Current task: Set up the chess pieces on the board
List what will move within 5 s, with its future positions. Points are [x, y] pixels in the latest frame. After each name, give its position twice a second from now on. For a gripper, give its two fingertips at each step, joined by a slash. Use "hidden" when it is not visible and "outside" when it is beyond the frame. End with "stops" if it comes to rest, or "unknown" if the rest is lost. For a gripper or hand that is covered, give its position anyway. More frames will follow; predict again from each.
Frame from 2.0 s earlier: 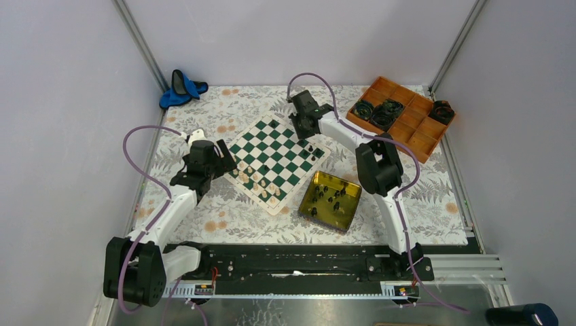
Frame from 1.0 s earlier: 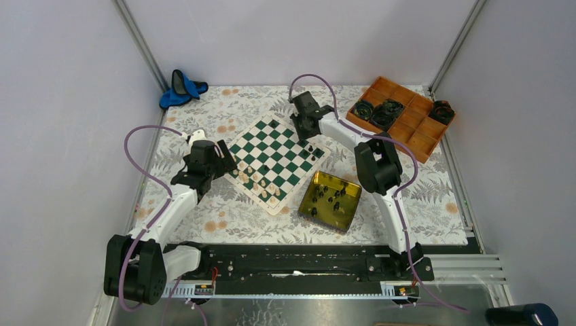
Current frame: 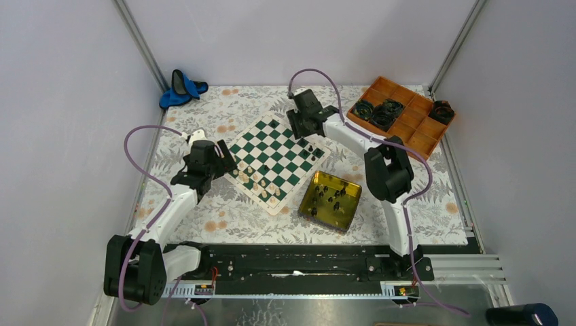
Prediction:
right gripper: [296, 138]/[305, 135] [267, 164]/[275, 160] [262, 173]/[270, 168] [263, 173]/[269, 169] [263, 172]/[268, 169] [264, 169]/[268, 167] [265, 168]/[269, 166] [265, 168]/[269, 166] [281, 158]/[286, 156] [293, 152]/[298, 150] [294, 152]/[299, 150]

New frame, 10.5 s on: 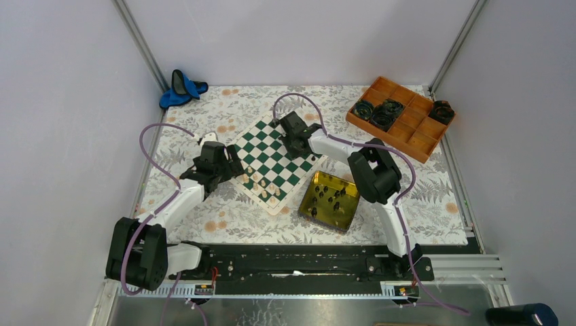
right gripper: [292, 159]/[298, 156] [293, 156]/[298, 154] [296, 154]/[300, 152] [296, 153]/[301, 151] [295, 147]/[301, 145] [297, 142]/[303, 140] [298, 143]/[304, 142] stops

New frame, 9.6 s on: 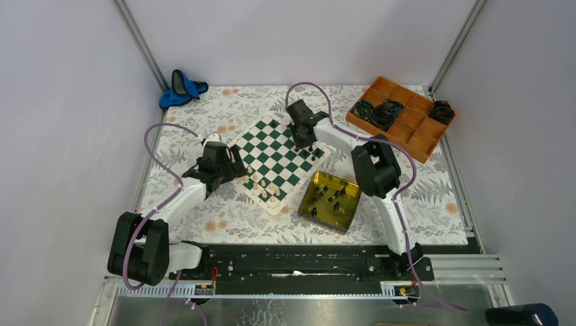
right gripper: [298, 147]/[305, 145] [302, 142]/[311, 140] [317, 188]/[326, 185] [318, 189]/[327, 186] [319, 190]/[327, 187] [321, 191]/[327, 188] [322, 189]/[327, 187] [322, 189]/[327, 187] [322, 189]/[327, 187] [320, 187]/[325, 185] [307, 168]/[311, 166]

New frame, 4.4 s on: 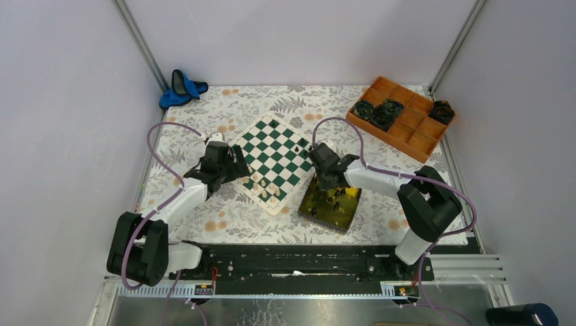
right gripper: [322, 189]/[327, 187] [308, 171]/[313, 169] [295, 152]/[299, 150] [284, 143]/[289, 141] [284, 148]/[289, 146] [286, 146]/[290, 144] stops

